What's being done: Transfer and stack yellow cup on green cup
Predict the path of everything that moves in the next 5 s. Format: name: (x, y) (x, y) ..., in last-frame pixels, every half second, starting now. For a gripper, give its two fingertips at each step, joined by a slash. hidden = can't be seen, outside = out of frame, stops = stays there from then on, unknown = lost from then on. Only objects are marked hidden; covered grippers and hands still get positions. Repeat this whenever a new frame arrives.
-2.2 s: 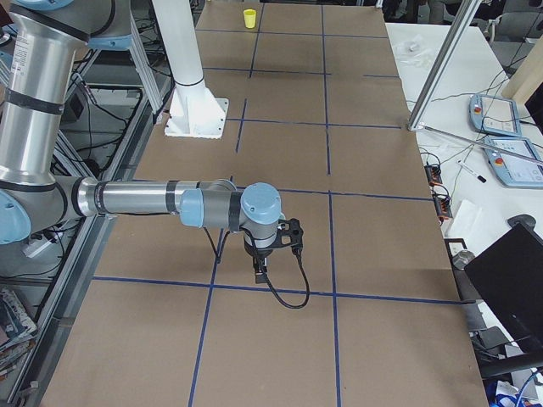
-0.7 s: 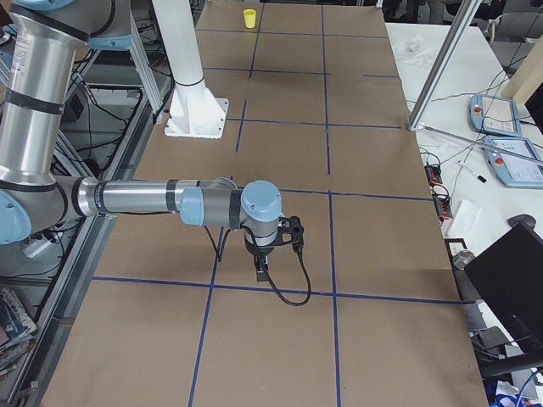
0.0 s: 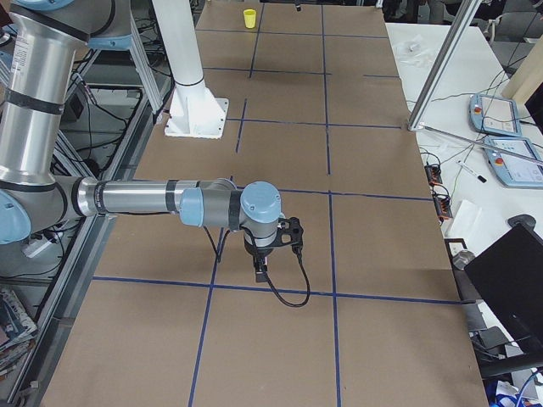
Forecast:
robot's left gripper: (296, 2)/(297, 11) (289, 9)/(293, 19) (282, 5)/(290, 14) (276, 5)/(286, 14) (270, 6)/(282, 13) (256, 13)/(269, 16) (242, 20)/(256, 22) stops

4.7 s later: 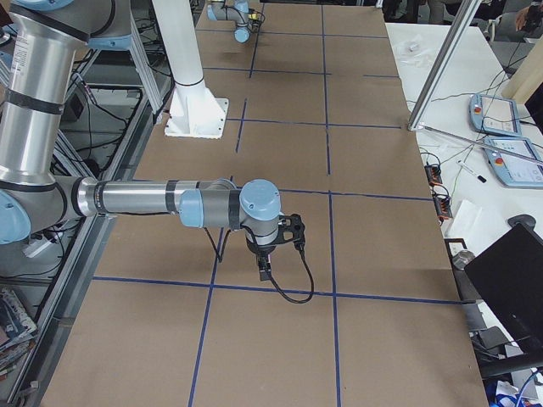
yellow cup: (249, 18) (249, 18) (253, 14) (263, 10) hidden hidden hidden hidden (357, 7) (354, 25) (351, 44)
robot's left gripper: (242, 17)/(255, 20) (244, 17)/(254, 19) (248, 14)/(257, 17) (257, 10)/(265, 14) outside/(284, 4) outside outside outside (357, 10)/(357, 15) (354, 39)/(353, 45) (352, 53)/(353, 61)
robot's right gripper: (261, 245)/(265, 274) (261, 245)/(265, 274) (261, 245)/(265, 274) (260, 247)/(263, 276) (258, 248)/(261, 277) (255, 249)/(258, 278) (255, 251)/(257, 280) (255, 251)/(256, 280) (255, 251)/(257, 280) (257, 250)/(259, 279) (279, 236)/(279, 265)

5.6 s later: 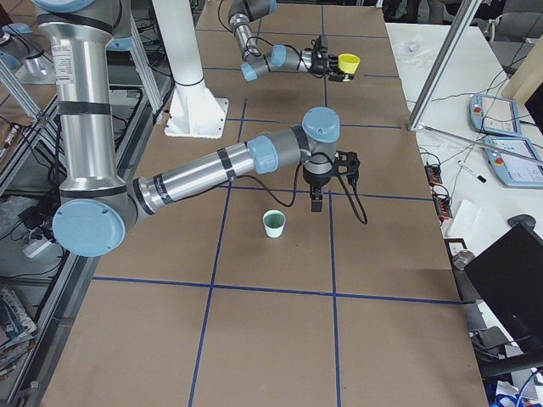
yellow cup: (348, 67) (345, 72) (342, 77) (342, 78) (342, 78) (341, 78) (341, 77) (341, 77) (342, 77) (350, 61) (351, 59)
robot's left gripper: (351, 67)/(353, 77) (348, 74)/(350, 83) (347, 77)/(348, 86) (346, 78)/(347, 87) (345, 78)/(347, 88) (345, 78)/(347, 88) (345, 78)/(347, 88) (345, 78)/(347, 88) (345, 78)/(347, 87) (343, 76)/(345, 89) (342, 77)/(343, 91)
robot's right gripper: (315, 183)/(315, 209) (327, 116)/(327, 137) (342, 77)/(342, 94) (345, 58)/(347, 72) (343, 66)/(346, 78) (344, 75)/(347, 87) (343, 77)/(345, 87) (342, 77)/(344, 85) (343, 81)/(343, 81) (347, 71)/(347, 72) (367, 41)/(367, 41)

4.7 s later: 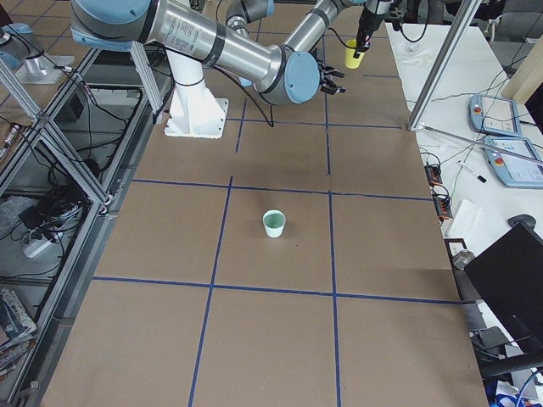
yellow cup: (354, 53) (349, 63) (343, 72) (338, 82) (320, 107) (307, 141) (294, 174) (286, 193) (282, 202) (279, 208) (276, 213)
robot's left gripper: (343, 76)/(344, 90) (342, 77)/(343, 91) (348, 61)/(348, 75) (353, 51)/(352, 64) (347, 53)/(345, 66) (331, 58)/(328, 69) (319, 52)/(317, 61) (314, 48)/(313, 57) stops
robot's right gripper: (355, 58)/(355, 58) (371, 39)/(371, 39) (365, 57)/(365, 58) (341, 86)/(341, 87) (321, 113)/(321, 113) (303, 152)/(303, 153) (293, 184)/(293, 184) (291, 205)/(291, 205) (288, 212)/(288, 213) (284, 214)/(284, 214) (282, 216)/(283, 217)

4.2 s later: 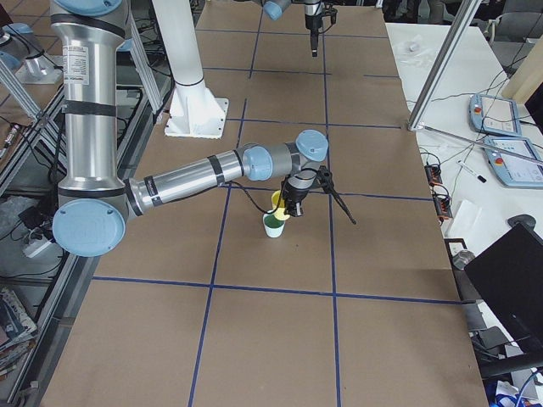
yellow cup: (281, 205) (278, 210) (275, 215) (272, 220) (273, 220) hidden hidden hidden hidden hidden hidden
robot's left gripper: (314, 48)/(313, 57) (314, 48)/(313, 57) (314, 48)/(313, 57) (314, 48)/(313, 57) (314, 48)/(313, 57) (316, 44)/(313, 54) (319, 17)/(314, 26) outside/(302, 2) outside outside outside
robot's right gripper: (286, 212)/(286, 213) (283, 215)/(284, 216) (282, 216)/(282, 217) (280, 216)/(281, 218) (276, 207)/(284, 228) (271, 231)/(274, 257) (264, 242)/(266, 270) stops

